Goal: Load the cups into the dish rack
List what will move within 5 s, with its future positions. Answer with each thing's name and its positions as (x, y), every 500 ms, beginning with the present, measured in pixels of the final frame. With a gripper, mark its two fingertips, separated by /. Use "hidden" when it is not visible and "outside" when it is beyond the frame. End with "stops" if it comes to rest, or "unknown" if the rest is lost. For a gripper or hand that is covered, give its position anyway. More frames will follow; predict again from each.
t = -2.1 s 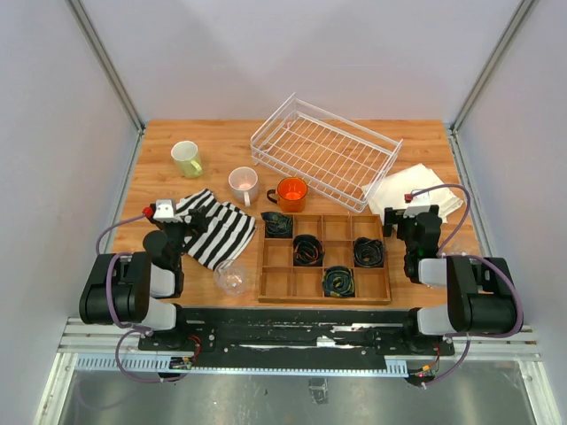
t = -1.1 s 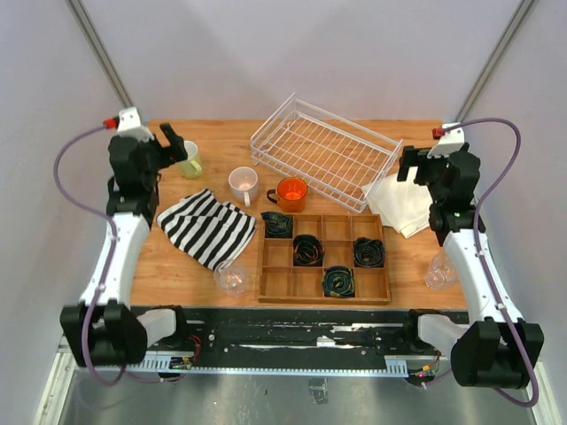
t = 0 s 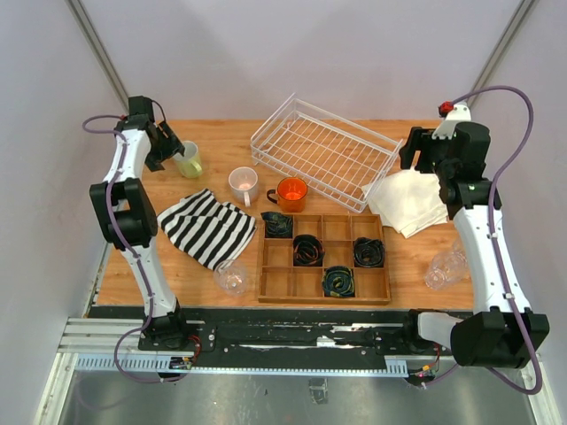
light green mug: (187, 158) (190, 158) (202, 149) (240, 107) (269, 118) (298, 129) (298, 130) (295, 131) (295, 132) (314, 123) (338, 117)
robot's left gripper: (164, 168)/(182, 155) (175, 166)/(177, 165) (189, 154)/(190, 154) (234, 113)/(235, 113) (280, 137)/(281, 137) (287, 136)/(287, 136) (286, 137)/(286, 136) (283, 140)/(283, 139) (281, 148)/(287, 142) (270, 155)/(287, 141) (247, 128)/(271, 119)
robot's right gripper: (400, 150)/(427, 150) (399, 151)/(426, 151) (369, 153)/(386, 153) (312, 156)/(318, 161) (293, 149)/(291, 158) (288, 144)/(283, 153) (286, 146)/(283, 152) (283, 149)/(282, 151) (281, 150)/(280, 153) (307, 137)/(307, 139) (324, 128)/(326, 130)

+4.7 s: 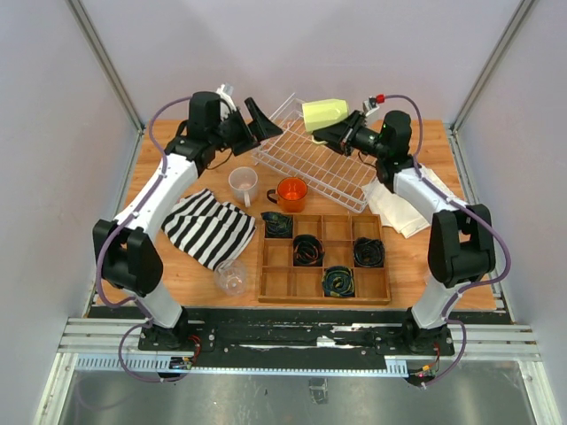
light green mug: (325, 117) (349, 117) (375, 127) (378, 143) (377, 148) stops
robot's left gripper: (260, 143)/(280, 130) (245, 140)/(270, 133) (242, 138)/(267, 131) (239, 138)/(264, 131) (233, 140)/(257, 132) (231, 141)/(255, 133) (231, 148)/(255, 140) (231, 150)/(255, 142) (231, 149)/(255, 141) (229, 157)/(252, 148) (217, 174)/(242, 165)
robot's right gripper: (314, 133)/(314, 135) (337, 130)/(340, 131) (374, 148)/(377, 150) (372, 155)/(375, 157) (370, 154)/(373, 156) (372, 161)/(375, 163) (372, 162)/(374, 164) (367, 157)/(378, 165) (361, 155)/(373, 164) (360, 147)/(373, 156) (357, 150)/(372, 160)

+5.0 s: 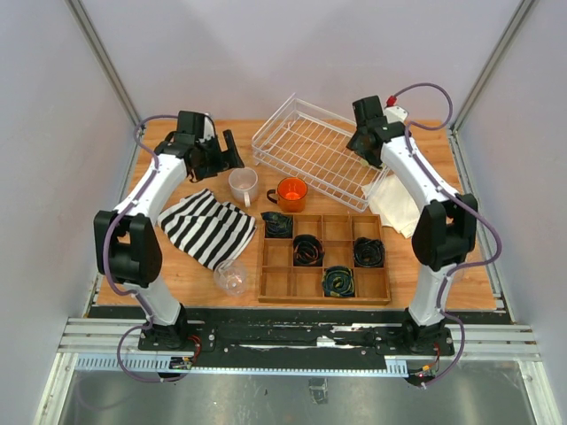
pale pink mug: (244, 184) (244, 184) (242, 186) (250, 183) (262, 149) (267, 134) (264, 124) (262, 122) (260, 118) (258, 122) (290, 124)
robot's left gripper: (218, 174)/(242, 165) (216, 184)/(239, 176) (226, 188)/(232, 186) (237, 186)/(237, 186) (249, 149)/(249, 149) (258, 141)/(258, 141) (258, 134)/(258, 134) (256, 133)/(256, 133) (255, 131)/(255, 130) (253, 135)/(253, 134) (256, 139)/(260, 130)
robot's right gripper: (357, 150)/(372, 160) (367, 150)/(383, 161) (371, 153)/(388, 164) (354, 150)/(372, 159) (312, 145)/(326, 157) (287, 150)/(293, 165) (261, 145)/(262, 161) (255, 138)/(254, 153) (253, 134)/(252, 143) (247, 141)/(246, 143) (272, 142)/(272, 145)

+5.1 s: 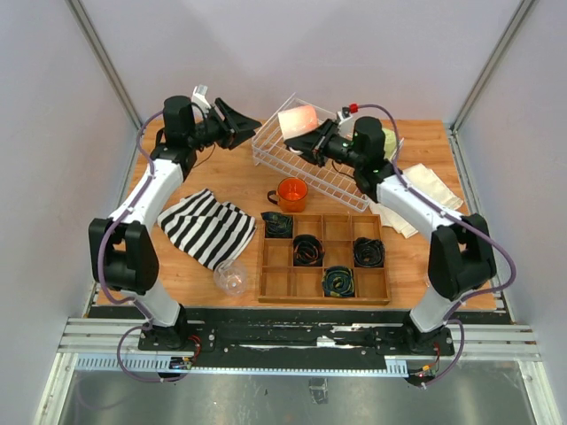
pale pink mug: (299, 124) (334, 132) hidden hidden hidden hidden hidden hidden hidden hidden (366, 174)
robot's left gripper: (254, 133)/(260, 124) (248, 143)/(257, 136) (248, 144)/(257, 138) (248, 145)/(257, 138) (248, 149)/(257, 142) (246, 155)/(255, 148) (243, 159)/(253, 153) (242, 161)/(251, 155) (241, 161)/(251, 155) (240, 151)/(251, 145) (240, 146)/(251, 139)
robot's right gripper: (285, 143)/(285, 146) (326, 153)/(329, 155) (350, 157)/(353, 159) (353, 153)/(356, 155) (356, 162)/(359, 165) (356, 173)/(358, 175) (354, 182)/(356, 185) (355, 187)/(357, 189) (353, 176)/(365, 187) (340, 172)/(354, 182) (351, 156)/(351, 156)

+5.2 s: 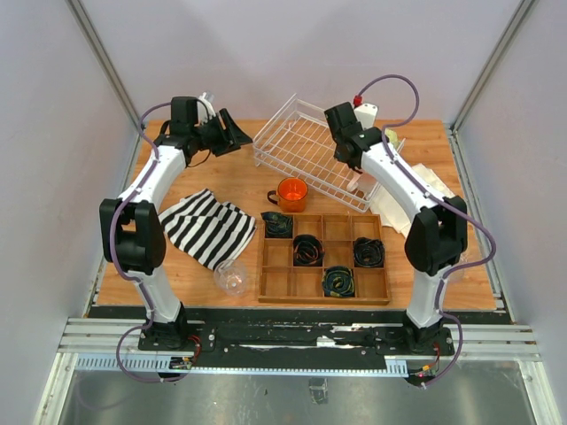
light green mug: (383, 147) (383, 147) (383, 147) (383, 147) (383, 147) (383, 147) (383, 146) (383, 145) (375, 143) (366, 142) (358, 137)
pale pink mug: (366, 174) (366, 174) (368, 172) (369, 170) (370, 168) (370, 168) (371, 168) (371, 167) (366, 167) (361, 166) (356, 162)
orange mug with black handle: (291, 194) (291, 194) (291, 194) (291, 194) (291, 194) (291, 194) (291, 194) (291, 194) (288, 198) (280, 205) (280, 205)
white wire dish rack: (326, 153) (326, 153) (326, 153) (326, 153) (326, 153) (326, 153) (326, 153) (327, 153) (320, 158) (314, 161) (307, 159)
robot's left gripper: (240, 147)/(251, 140) (238, 151)/(249, 144) (237, 153)/(249, 146) (233, 129)/(248, 123) (253, 132)/(272, 133) (245, 127)/(265, 128) (253, 132)/(269, 134) (260, 139)/(264, 140) (250, 154)/(254, 154) (244, 166)/(248, 166) (236, 174)/(247, 170)
robot's right gripper: (350, 157)/(350, 157) (350, 167)/(350, 167) (358, 167)/(359, 167) (351, 142)/(365, 144) (394, 134)/(412, 139) (404, 143)/(422, 148) (409, 147)/(428, 153) (415, 155)/(434, 161) (407, 165)/(425, 171) (393, 171)/(411, 177) (358, 186)/(375, 189)

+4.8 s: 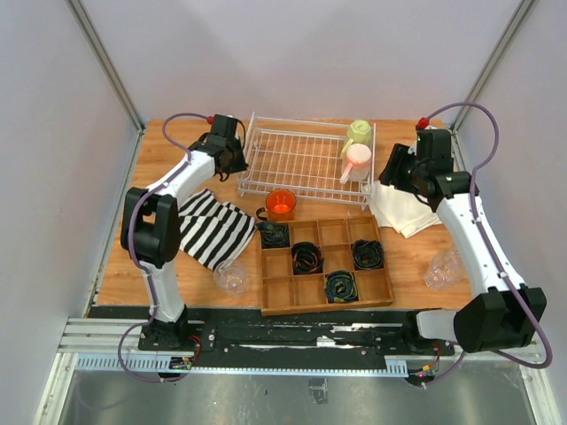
orange mug with black handle: (280, 205) (280, 205) (280, 205) (280, 205) (280, 205) (276, 205) (268, 205) (251, 194) (251, 183) (289, 164) (291, 144)
robot's left gripper: (241, 169)/(245, 168) (233, 164)/(249, 158) (221, 147)/(247, 136) (222, 164)/(247, 155) (217, 164)/(243, 156) (211, 164)/(238, 156) (204, 162)/(231, 153) (201, 163)/(226, 151) (218, 158)/(238, 145) (237, 162)/(246, 145) (267, 183)/(266, 159)
robot's right gripper: (380, 177)/(396, 181) (327, 206)/(344, 206) (307, 213)/(324, 217) (293, 211)/(308, 217) (285, 206)/(298, 213) (289, 207)/(292, 209) (282, 208)/(284, 209) (263, 195)/(264, 196) (265, 185)/(267, 185) (303, 166)/(304, 166) (308, 139)/(309, 139)

